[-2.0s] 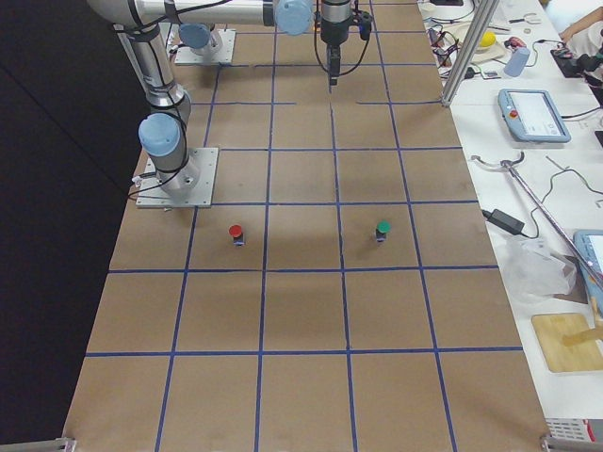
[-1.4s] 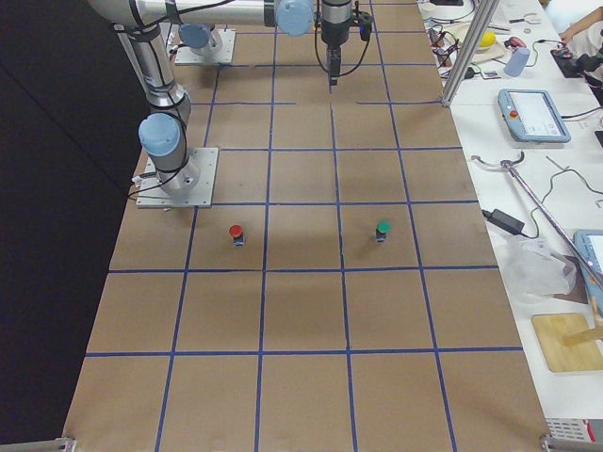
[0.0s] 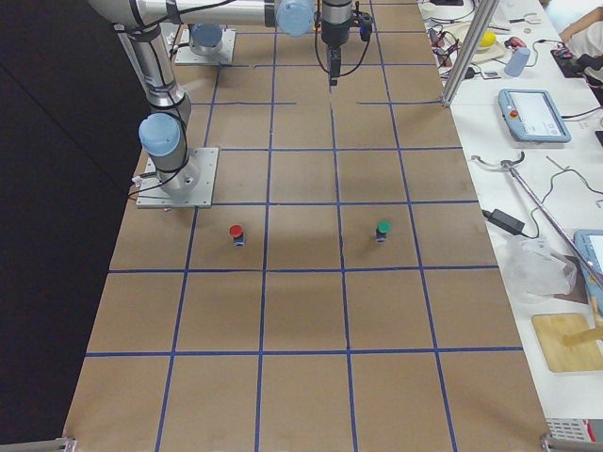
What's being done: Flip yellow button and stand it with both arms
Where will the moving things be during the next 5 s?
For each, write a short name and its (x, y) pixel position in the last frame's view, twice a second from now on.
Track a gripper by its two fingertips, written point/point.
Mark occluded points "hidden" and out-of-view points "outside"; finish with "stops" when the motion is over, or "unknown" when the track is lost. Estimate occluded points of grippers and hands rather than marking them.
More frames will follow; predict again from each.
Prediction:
robot's left gripper: outside outside/(328, 3) (317, 5)/(324, 14) (312, 11)/(319, 20) (312, 11)/(318, 18) (312, 13)/(318, 19) (314, 15)/(318, 19) (318, 11)/(322, 15) (327, 9)/(332, 11) (333, 20)/(340, 20) (333, 20)/(342, 18)

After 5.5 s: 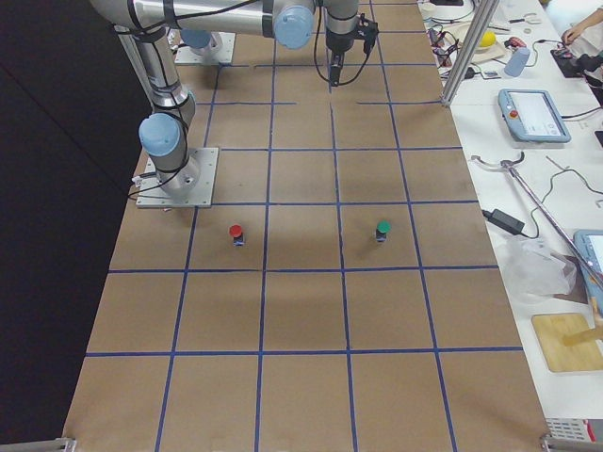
yellow push button: hidden hidden hidden (322, 23) (321, 22) (320, 22) hidden hidden hidden hidden (319, 90)
robot's left gripper: (332, 15)/(342, 10) (327, 13)/(337, 7) (321, 18)/(330, 11) (315, 19)/(326, 12) (316, 18)/(326, 11) (316, 18)/(326, 11) (315, 17)/(326, 10) (316, 17)/(326, 10) (314, 16)/(327, 7) (309, 16)/(334, 2) (324, 28)/(345, 16)
robot's right gripper: (343, 55)/(336, 80) (357, 35)/(346, 64) (369, 18)/(356, 48) (365, 21)/(350, 49) (349, 16)/(333, 43) (333, 15)/(318, 41) (331, 14)/(317, 38) (327, 18)/(321, 29) (328, 15)/(322, 27) (331, 19)/(325, 31) (329, 71)/(325, 83)

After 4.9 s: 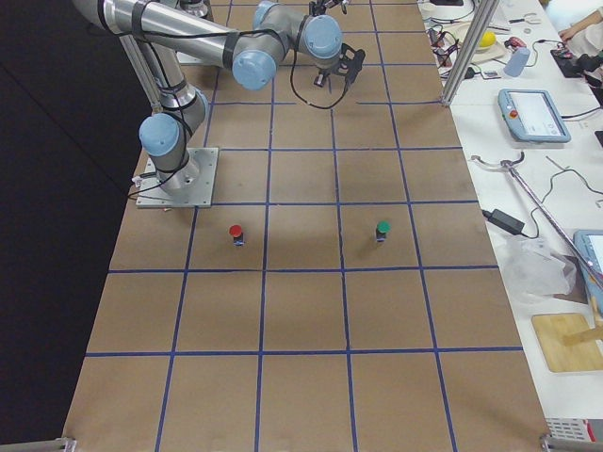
yellow push button: (319, 82) (315, 131) (310, 180) (307, 221) (313, 228) stops
robot's left gripper: (321, 27)/(343, 14) (334, 30)/(353, 23) (327, 8)/(339, 15) outside outside outside outside stops
robot's right gripper: (332, 60)/(327, 72) (323, 121)/(321, 132) (318, 173)/(317, 183) (313, 213)/(316, 223) (317, 216)/(322, 225) (315, 221)/(319, 230) (314, 222)/(318, 231) (310, 218)/(318, 234) (317, 211)/(327, 230) (320, 191)/(332, 217) (337, 139)/(351, 164)

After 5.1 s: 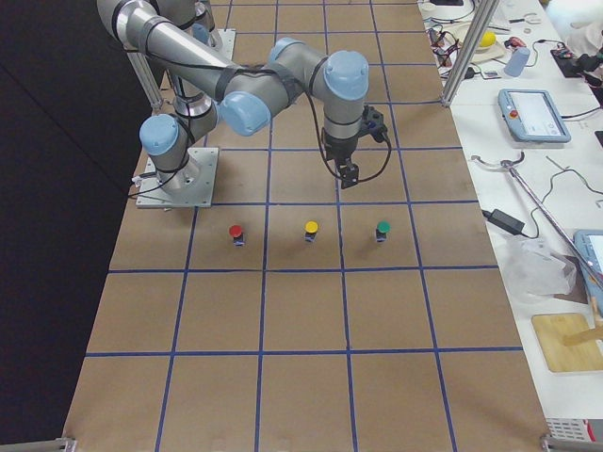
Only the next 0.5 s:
robot's right gripper: (339, 132)/(353, 156) (340, 82)/(350, 103)

